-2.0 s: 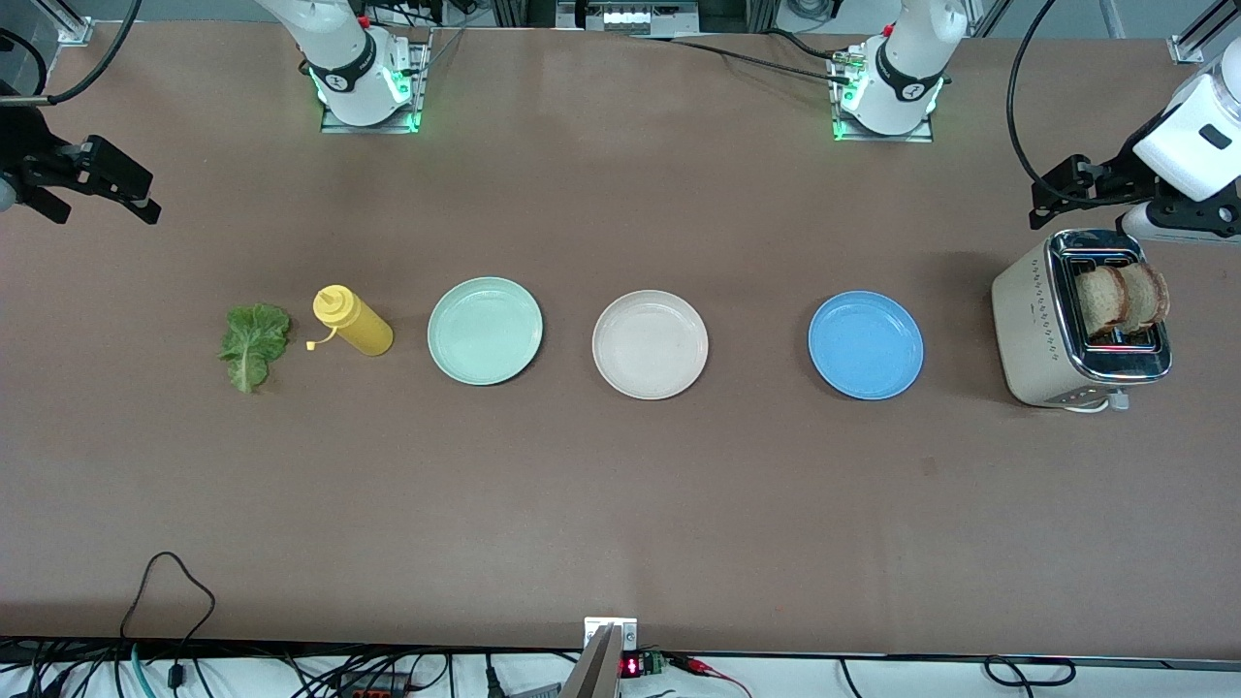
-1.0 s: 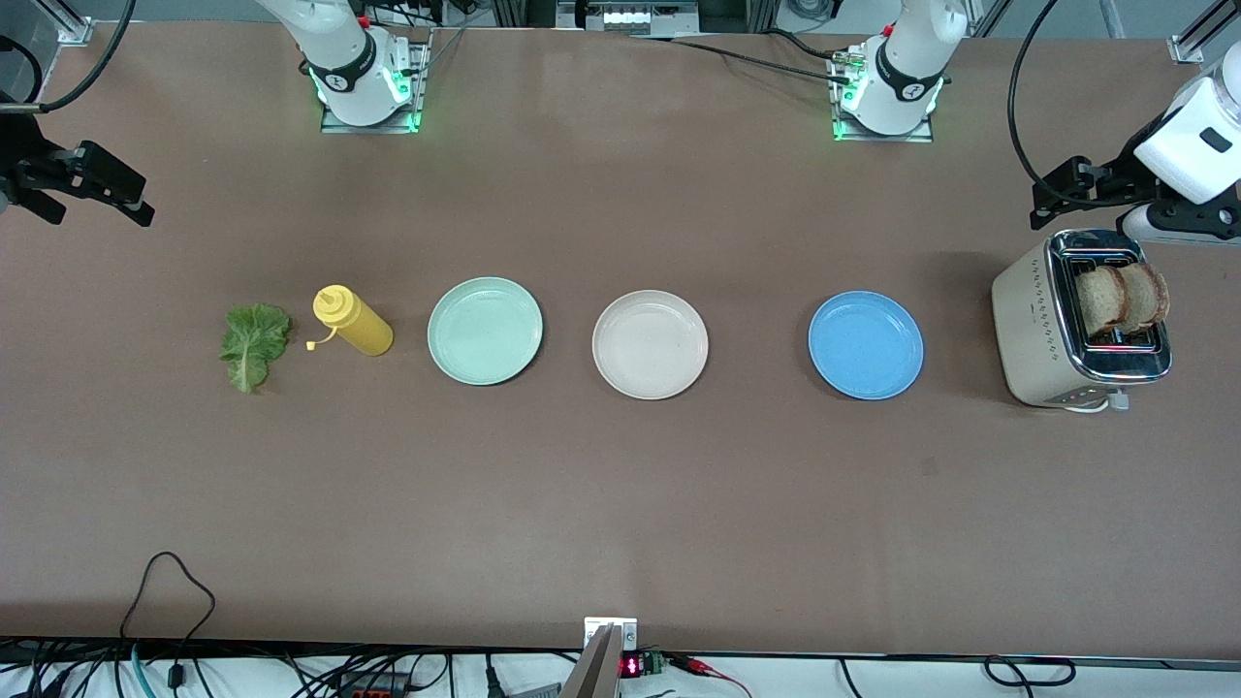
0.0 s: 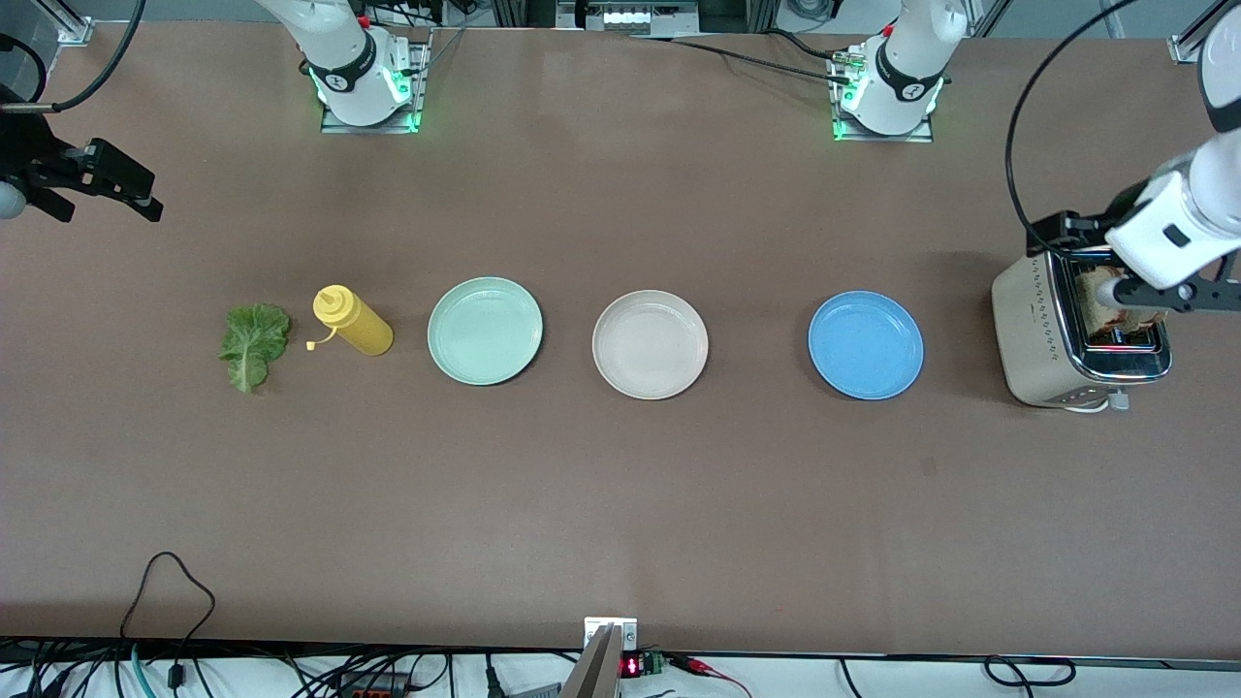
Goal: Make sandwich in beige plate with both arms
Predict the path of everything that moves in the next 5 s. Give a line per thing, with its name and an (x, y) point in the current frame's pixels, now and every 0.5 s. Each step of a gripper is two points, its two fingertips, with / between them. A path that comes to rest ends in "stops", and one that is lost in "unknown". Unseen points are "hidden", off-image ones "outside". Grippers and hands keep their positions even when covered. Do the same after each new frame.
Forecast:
slice of bread: (1099, 301) (1099, 301) (1099, 301) (1099, 301) (1099, 300) (1106, 289) (1121, 268) (1067, 267) (912, 274) (756, 314) (664, 343)
robot's left gripper: (1032, 250)/(1107, 253) (1112, 263)/(1188, 265) (1103, 303)/(1172, 310) (1083, 301)/(1146, 309) (1090, 298)/(1123, 302) (1110, 289)/(1116, 290) (1147, 251)/(1153, 252) (1106, 245)/(1112, 246) (938, 261)/(942, 263) (779, 309)/(782, 310) (686, 337)/(688, 339)

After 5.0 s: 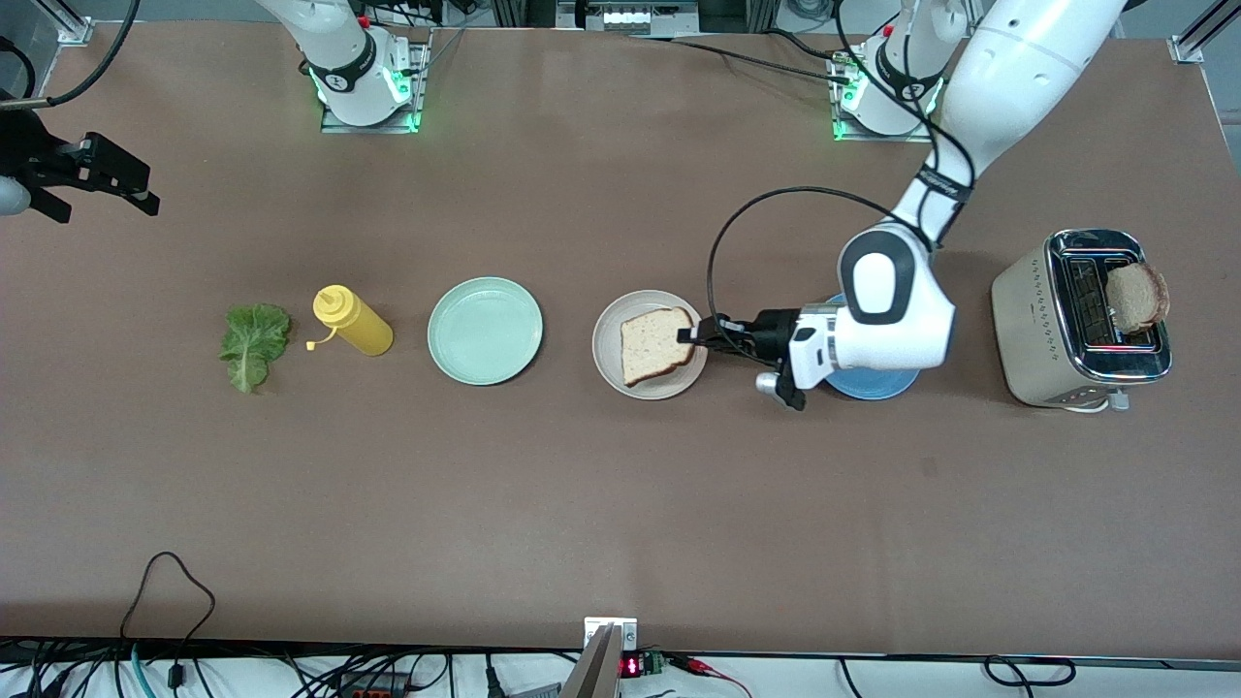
robot's left gripper: (682, 337)/(684, 339) (666, 333)/(668, 334) (663, 331)/(664, 332) (662, 329)/(663, 331) (666, 330)/(678, 342) (716, 322)/(737, 353) (761, 312)/(799, 342) (817, 309)/(871, 330) (922, 290)/(996, 302) (1044, 262)/(1126, 259) (1022, 237)/(1102, 240)
robot's right gripper: (71, 215)/(153, 209) (75, 215)/(155, 210) (98, 229)/(165, 210) (126, 260)/(171, 219) (188, 291)/(216, 239) (246, 327)/(266, 274) (295, 335)/(310, 283) (330, 343)/(347, 294) (347, 350)/(364, 301) (356, 351)/(372, 304) (368, 346)/(378, 317)

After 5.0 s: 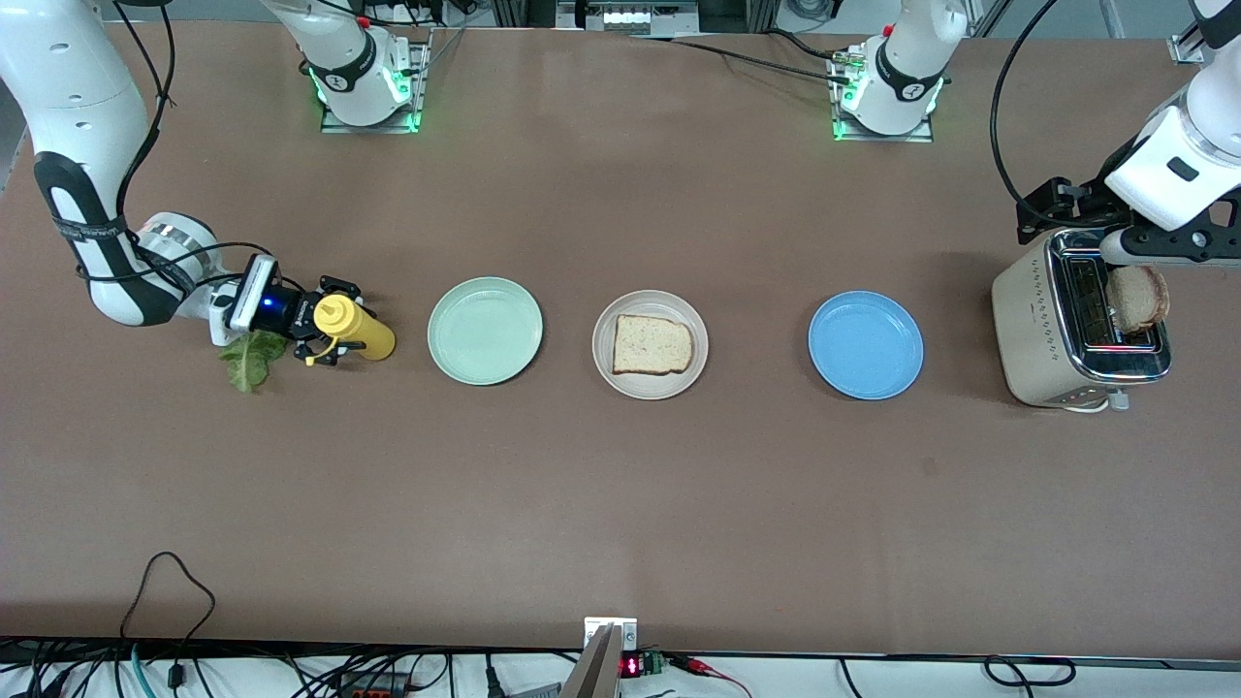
yellow mustard squeeze bottle: (357, 328) (360, 344) (370, 361) (424, 372) (480, 365) (495, 360) (509, 350) (528, 335) (554, 320) (561, 323) (563, 328)
robot's right gripper: (367, 346)/(378, 316) (377, 361)/(384, 338) (386, 383)/(395, 358) (430, 398)/(442, 375) (478, 393)/(490, 371) (498, 387)/(509, 365) (506, 378)/(516, 356) (531, 364)/(540, 342) (552, 344)/(557, 323) (557, 349)/(558, 329) (559, 354)/(558, 335)

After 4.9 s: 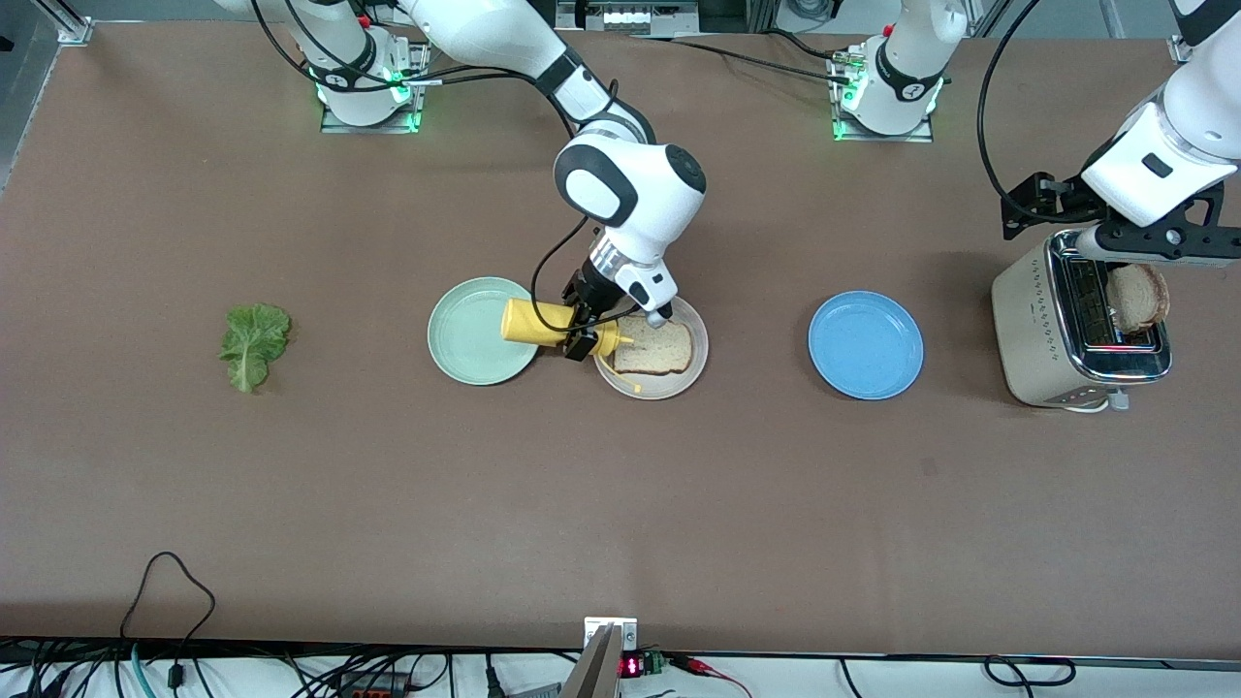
yellow mustard squeeze bottle: (562, 328) (564, 328) (555, 340) (482, 362) (417, 388) (358, 383) (324, 360) (335, 338) (347, 329) stops
robot's right gripper: (557, 355)/(557, 336) (560, 353)/(559, 334) (553, 366)/(555, 346) (489, 389)/(502, 365) (410, 405)/(424, 376) (372, 401)/(381, 372) (346, 382)/(352, 354) (357, 354)/(361, 329) (368, 341)/(372, 320) (374, 339)/(378, 317) (365, 347)/(373, 305)

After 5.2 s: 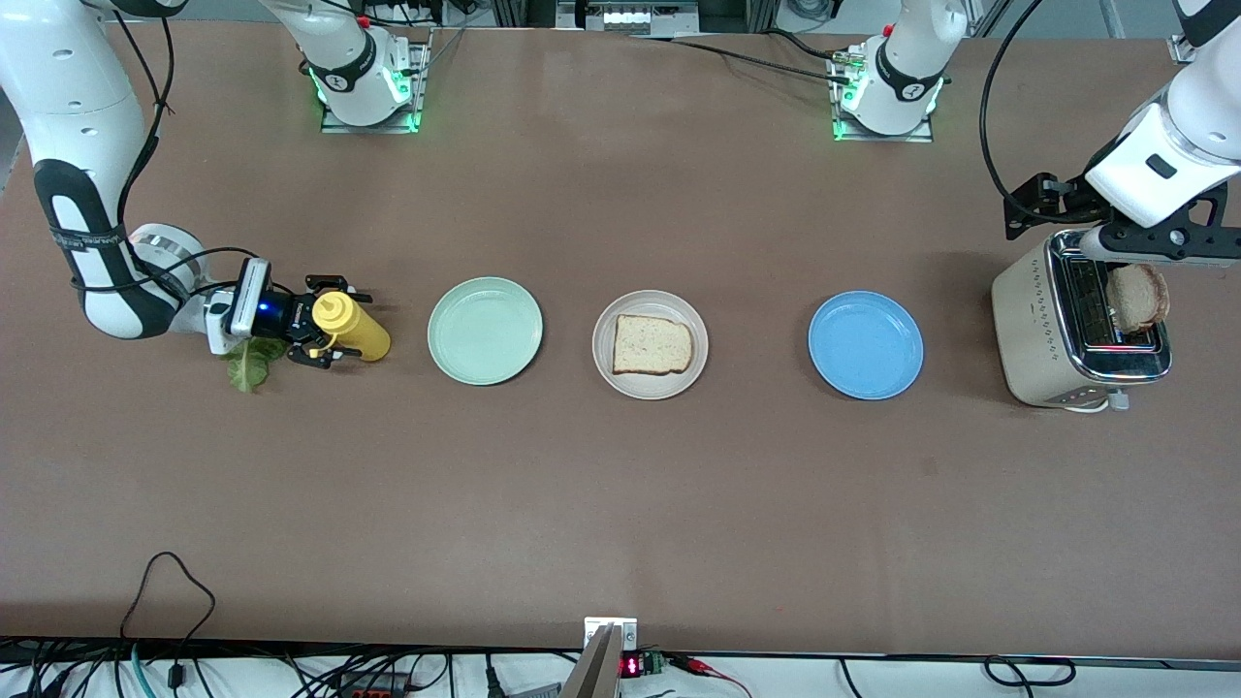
green lettuce leaf: (254, 345) (254, 345) (254, 345) (254, 345) (254, 345) (254, 345) (254, 345) (254, 345) (254, 345) (258, 341) (232, 326)
robot's right gripper: (361, 350)/(371, 301) (344, 353)/(355, 303) (301, 351)/(311, 300) (221, 348)/(230, 290) (157, 336)/(181, 280) (148, 335)/(195, 300) (174, 363)/(226, 345) (195, 375)/(246, 367) (213, 383)/(262, 375) (238, 384)/(250, 382) (229, 376)/(232, 375)

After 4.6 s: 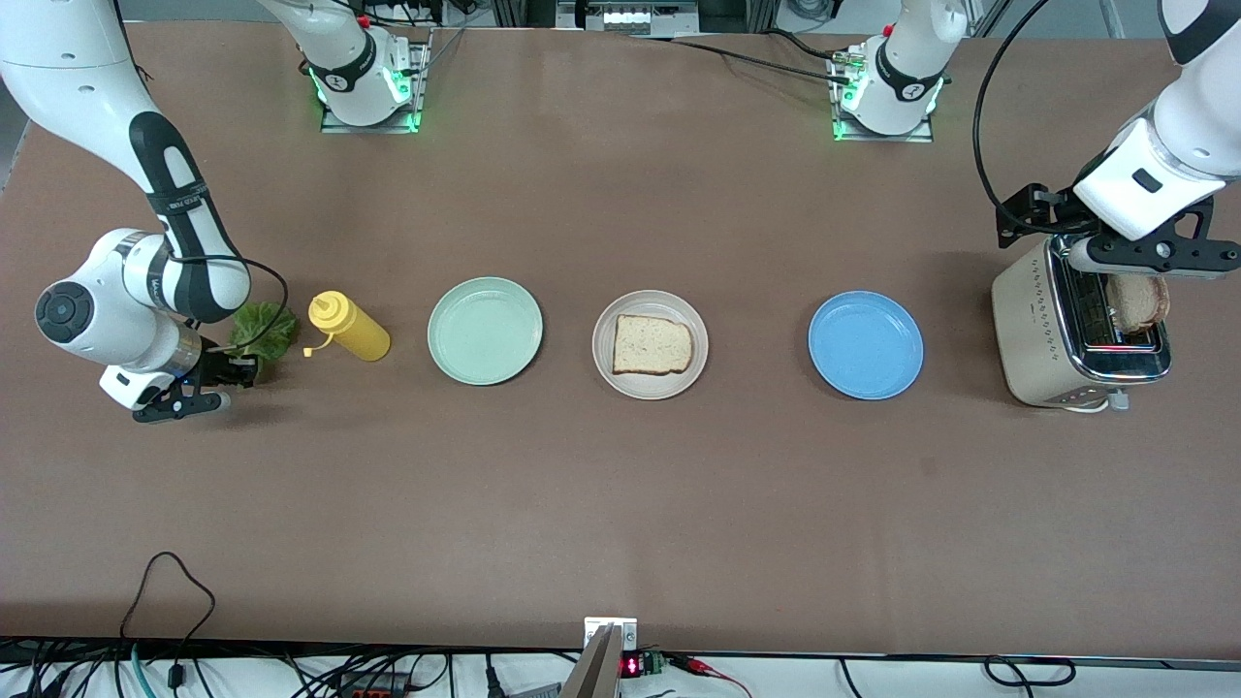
green lettuce leaf: (260, 339) (222, 321) (215, 303) (260, 289) hidden hidden (575, 333) (616, 342) (629, 346) (642, 349) (659, 357)
robot's right gripper: (242, 383)/(246, 382) (214, 372)/(217, 371) (180, 354)/(184, 352) (261, 340)/(265, 337) (415, 322)/(418, 319) (544, 338)/(546, 335) (627, 340)/(628, 337) (656, 347)/(657, 344) (673, 355)/(674, 352) (685, 360)/(687, 356) (678, 381)/(697, 346)

